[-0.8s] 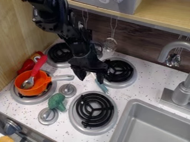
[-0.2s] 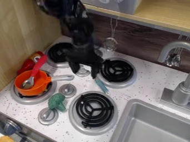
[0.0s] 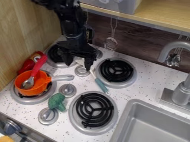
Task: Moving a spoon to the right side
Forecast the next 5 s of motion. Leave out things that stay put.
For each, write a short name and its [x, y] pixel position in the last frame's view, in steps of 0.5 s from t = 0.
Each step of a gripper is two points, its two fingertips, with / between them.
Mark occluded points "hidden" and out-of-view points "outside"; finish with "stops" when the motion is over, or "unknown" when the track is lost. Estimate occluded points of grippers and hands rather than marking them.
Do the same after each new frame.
spoon with red handle: [34, 74] [34, 74] [34, 74] [34, 74] [34, 74] [34, 74] [34, 75] [34, 73] [38, 62] [54, 60] [82, 73]
black robot gripper: [68, 66]/[88, 71] [50, 62]/[70, 66] [41, 60]/[59, 65] [33, 59]/[49, 64] [30, 62]/[46, 68] [30, 66]/[45, 71] [32, 68]/[44, 72] [34, 64]/[44, 68] [38, 54]/[48, 58] [49, 54]/[61, 55] [73, 68]/[85, 66]

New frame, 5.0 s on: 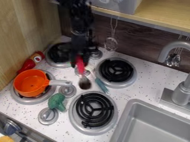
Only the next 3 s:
spoon with red handle: [82, 73] [97, 79] [98, 90] [95, 93] [93, 91] stops
black robot gripper: [73, 68]/[85, 66] [85, 74]/[97, 70] [86, 85]/[98, 81] [82, 91]/[96, 86] [77, 90]/[93, 85] [76, 81]/[94, 78] [76, 74]/[96, 71]

